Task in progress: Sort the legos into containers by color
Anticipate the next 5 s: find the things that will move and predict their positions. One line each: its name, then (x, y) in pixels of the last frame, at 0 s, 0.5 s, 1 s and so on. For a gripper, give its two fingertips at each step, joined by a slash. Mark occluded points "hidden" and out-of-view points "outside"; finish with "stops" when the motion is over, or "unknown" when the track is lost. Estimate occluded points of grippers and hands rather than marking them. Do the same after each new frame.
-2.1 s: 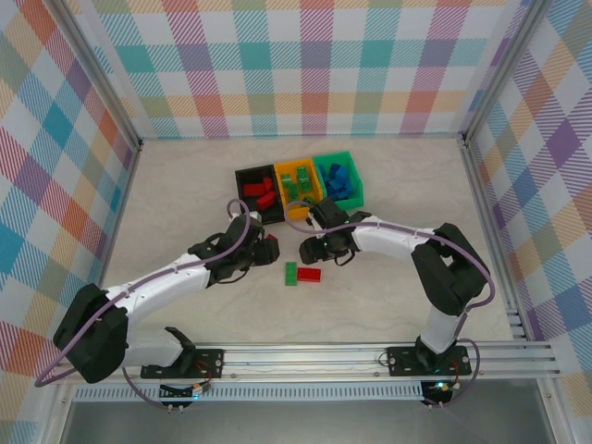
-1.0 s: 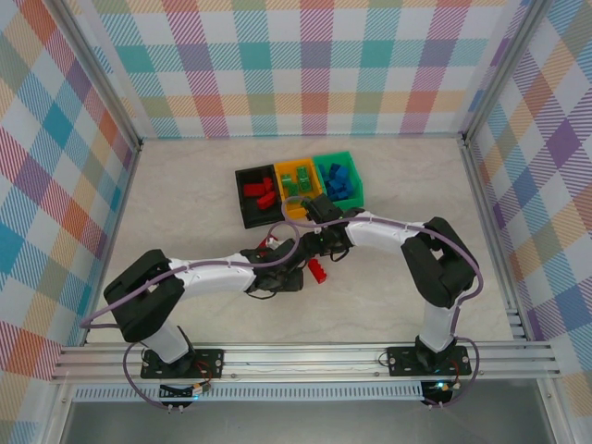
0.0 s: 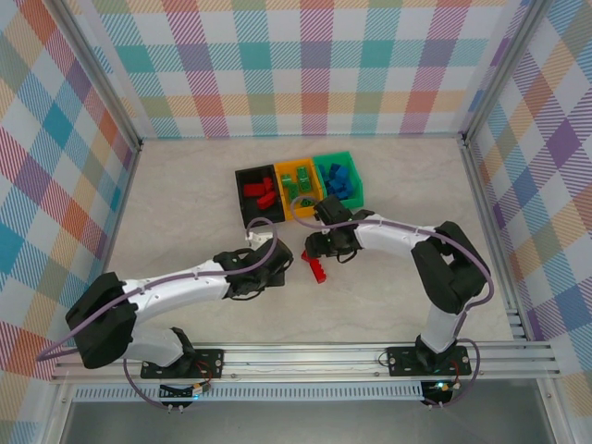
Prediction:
green lego brick: hidden (255, 241) hidden (255, 205) (266, 205) hidden hidden (265, 204) hidden hidden (260, 212)
robot's left gripper: (268, 270)/(276, 270) (248, 258)/(256, 257) (227, 240)/(234, 238) (248, 206)/(259, 203) (241, 222)/(260, 217) (238, 236)/(258, 231) (257, 208)/(273, 204) (256, 205)/(271, 200) (260, 212)/(273, 210) (264, 213)/(267, 213) (258, 202)/(265, 200)
robot's right gripper: (312, 251)/(330, 248) (325, 244)/(343, 244) (333, 242)/(351, 243) (338, 244)/(356, 246) (340, 250)/(359, 251) (334, 249)/(352, 251) (336, 247)/(354, 249) (339, 249)/(358, 250) stops

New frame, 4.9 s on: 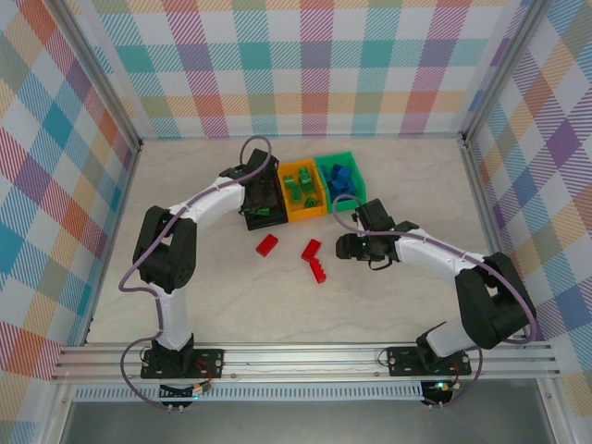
green lego brick: (260, 212) (260, 213) hidden hidden hidden hidden hidden hidden (295, 194) (299, 196) (300, 196)
robot's left gripper: (260, 202)/(264, 201) (256, 209)/(266, 206) (255, 214)/(264, 207) (256, 212)/(263, 204) (254, 214)/(260, 205) (254, 215)/(260, 206) (256, 215)/(259, 210) (253, 193)/(257, 188) (294, 172)/(302, 166) (283, 194)/(298, 188) (264, 215)/(279, 210)
robot's right gripper: (341, 251)/(359, 252) (342, 255)/(361, 255) (342, 255)/(361, 256) (343, 256)/(362, 256) (344, 256)/(362, 257) (345, 257)/(363, 258) (345, 257)/(363, 257) (345, 257)/(363, 257) (344, 256)/(363, 256) (342, 258)/(360, 258) (321, 266)/(338, 265)

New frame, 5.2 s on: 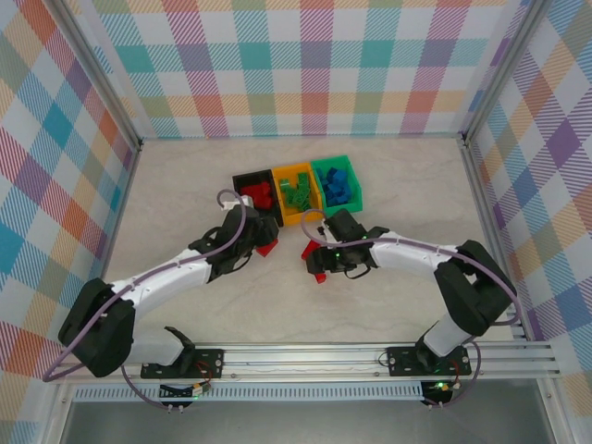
stepped red lego brick: (317, 270) (317, 270) (304, 241) (277, 208) (256, 204) hidden hidden hidden (258, 203) hidden hidden
red lego brick: (267, 245) (267, 245) (267, 245) (267, 245) (267, 245) hidden hidden hidden hidden (273, 232) (274, 229)
robot's left gripper: (256, 229)/(271, 224) (245, 243)/(261, 238) (236, 254)/(251, 249) (228, 269)/(243, 262) (230, 274)/(244, 267) (245, 259)/(266, 256) (258, 244)/(278, 247) (261, 237)/(280, 241) (268, 257)/(287, 262) (247, 246)/(267, 248) (262, 227)/(281, 228)
robot's right gripper: (311, 267)/(328, 264) (312, 270)/(319, 269) (299, 238)/(305, 237) (271, 205)/(278, 203) (251, 194)/(265, 191) (278, 218)/(294, 214) (321, 250)/(338, 247) (324, 250)/(341, 248) (323, 249)/(340, 247) (320, 250)/(337, 248) (309, 256)/(327, 255)

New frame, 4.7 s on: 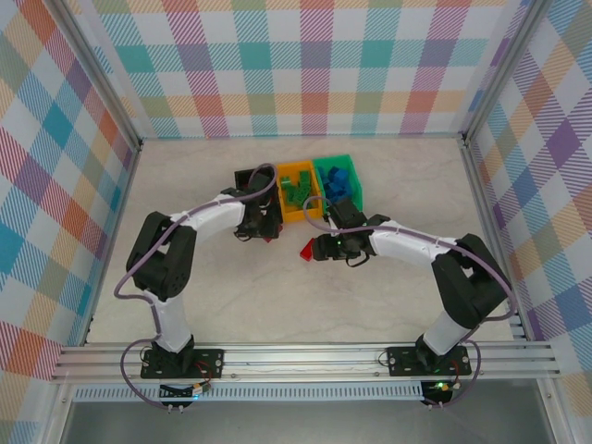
green lego brick: (302, 194) (303, 191) (303, 191) (303, 191) (304, 196) (308, 205) hidden hidden hidden hidden hidden
red lego brick: (273, 232) (275, 228) (274, 228) (276, 227) (273, 241) (264, 260) hidden hidden (255, 275) hidden hidden
red lego brick: (311, 250) (311, 250) (314, 248) (323, 251) (317, 225) (290, 204) hidden hidden (275, 219) (275, 219) hidden
black bin: (258, 197) (261, 192) (261, 192) (261, 192) (263, 203) (267, 218) (268, 222) stops
yellow bin: (299, 191) (301, 188) (301, 188) (301, 188) (301, 194) (304, 204) stops
robot's left gripper: (253, 233)/(272, 234) (263, 228)/(282, 229) (261, 229)/(280, 230) (268, 228)/(286, 229) (272, 238)/(280, 239) (256, 265)/(265, 265) (253, 267)/(270, 267) (256, 272)/(271, 273) (253, 277)/(261, 278) (249, 258)/(258, 258) (261, 224)/(270, 223)
robot's right gripper: (317, 253)/(334, 252) (303, 250)/(324, 250) (307, 245)/(317, 244) (317, 249)/(325, 248) (315, 227)/(323, 227) (282, 193)/(290, 193) (265, 210)/(282, 208) (271, 216)/(289, 214) (273, 217)/(290, 215) (274, 217)/(291, 215) (299, 220)/(318, 219)

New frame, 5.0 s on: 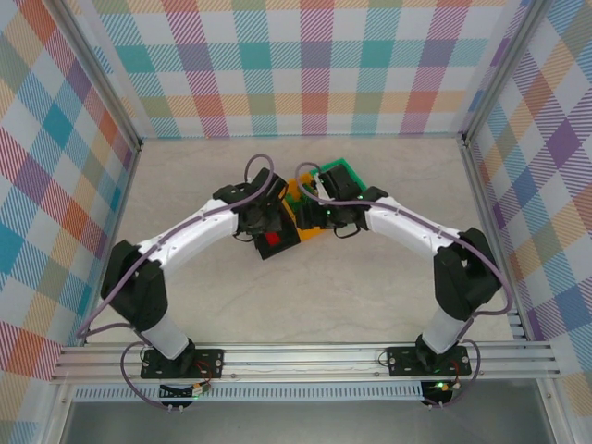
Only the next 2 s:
robot's left gripper: (261, 224)/(270, 223) (258, 216)/(278, 214) (189, 228)/(220, 214) (160, 249)/(193, 236) (174, 232)/(205, 224)
robot's right gripper: (300, 221)/(319, 219) (336, 230)/(356, 229) (384, 214)/(419, 217) (399, 207)/(433, 213) (396, 215)/(427, 218)

